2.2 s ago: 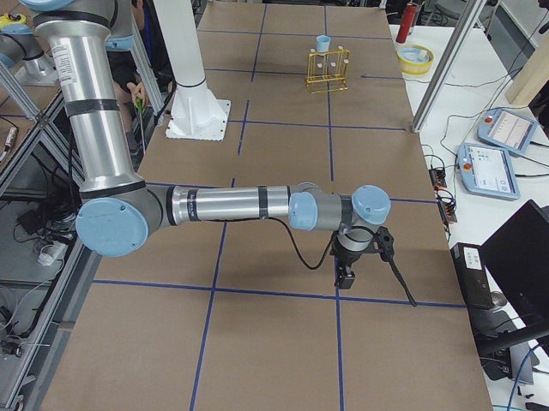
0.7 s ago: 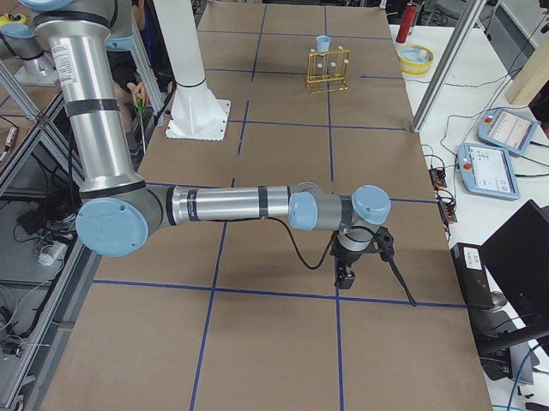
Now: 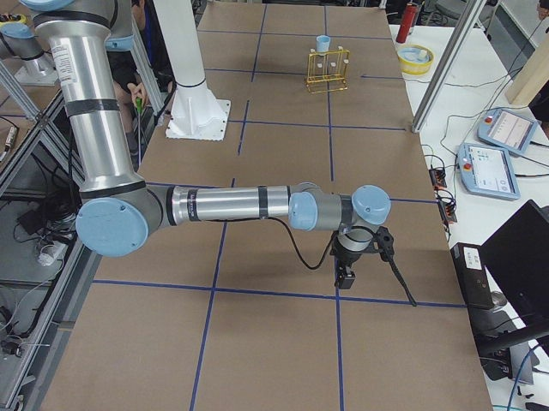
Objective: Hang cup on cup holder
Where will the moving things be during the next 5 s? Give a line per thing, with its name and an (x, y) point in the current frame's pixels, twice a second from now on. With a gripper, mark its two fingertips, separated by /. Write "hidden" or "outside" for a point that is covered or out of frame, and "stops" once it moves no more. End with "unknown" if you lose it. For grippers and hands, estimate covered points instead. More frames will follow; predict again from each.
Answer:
robot's left gripper: outside outside (318, 1)/(317, 8) (324, 11)/(324, 19) (322, 21)/(324, 28) (318, 25)/(319, 32) (316, 28)/(317, 36) (316, 35)/(317, 43) (317, 39)/(318, 47) (319, 43)/(320, 52) (319, 45)/(320, 54)

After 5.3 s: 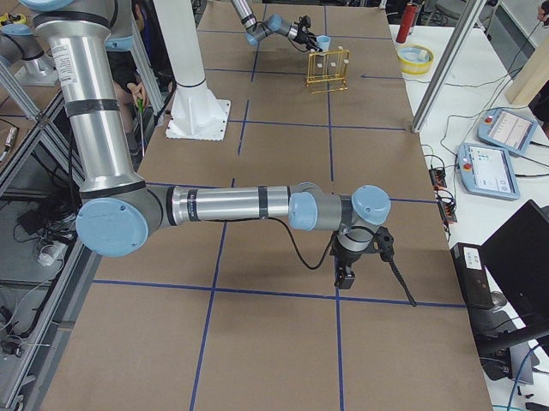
light blue cup: (323, 45) (323, 45) (323, 45) (323, 44) (325, 43) (326, 42) (327, 38) (328, 30) (325, 23) (322, 17) (319, 10)
robot's left gripper: (318, 46)/(319, 55) (316, 48)/(318, 56) (317, 50)/(318, 58) (321, 48)/(323, 56) (323, 48)/(325, 57) (323, 50)/(325, 58) (326, 50)/(327, 55) (326, 39)/(327, 44) (323, 27)/(322, 33) (323, 21)/(320, 31) (324, 14)/(320, 26)

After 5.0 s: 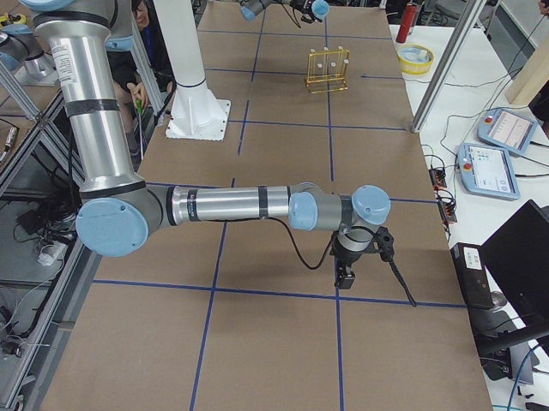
light blue cup: (319, 9) (317, 9) (316, 8) (314, 5) (312, 12) (309, 20) (309, 28) (309, 33) (310, 35) (310, 38) (311, 42)
robot's left gripper: (325, 13)/(320, 25) (326, 5)/(322, 18) (321, 0)/(318, 13) outside/(317, 6) (316, 2)/(313, 7) (314, 16)/(312, 19) (314, 27)/(312, 29) (314, 30)/(313, 32) (315, 33)/(313, 35) (315, 34)/(313, 36) (316, 39)/(314, 40)

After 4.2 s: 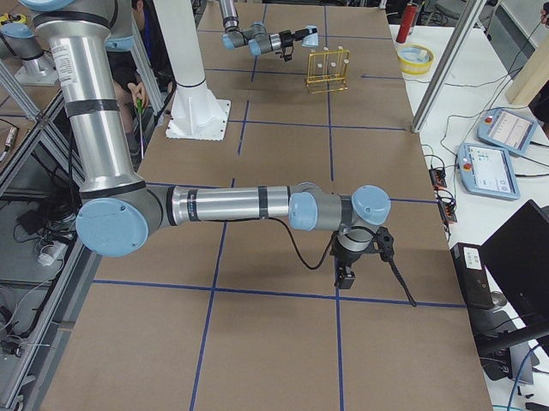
light blue cup: (310, 36) (310, 40) (311, 43) (311, 48) (311, 52) (311, 57) stops
robot's left gripper: (315, 33)/(313, 35) (315, 36)/(314, 37) (316, 40)/(314, 42) (316, 43)/(315, 44) (316, 45)/(315, 46) (315, 45)/(313, 47) (316, 38)/(314, 42) (312, 21)/(311, 29) (309, 8)/(309, 23) (308, 5)/(307, 25) (310, 9)/(306, 27)

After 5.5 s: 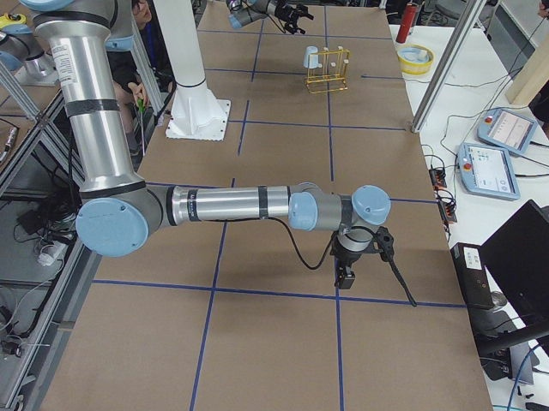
robot's left gripper: (311, 23)/(303, 36) (314, 27)/(305, 37) (314, 26)/(304, 35) (316, 20)/(308, 30) (318, 14)/(313, 22) (322, 1)/(316, 9) outside/(312, 3) outside/(308, 2) outside stops

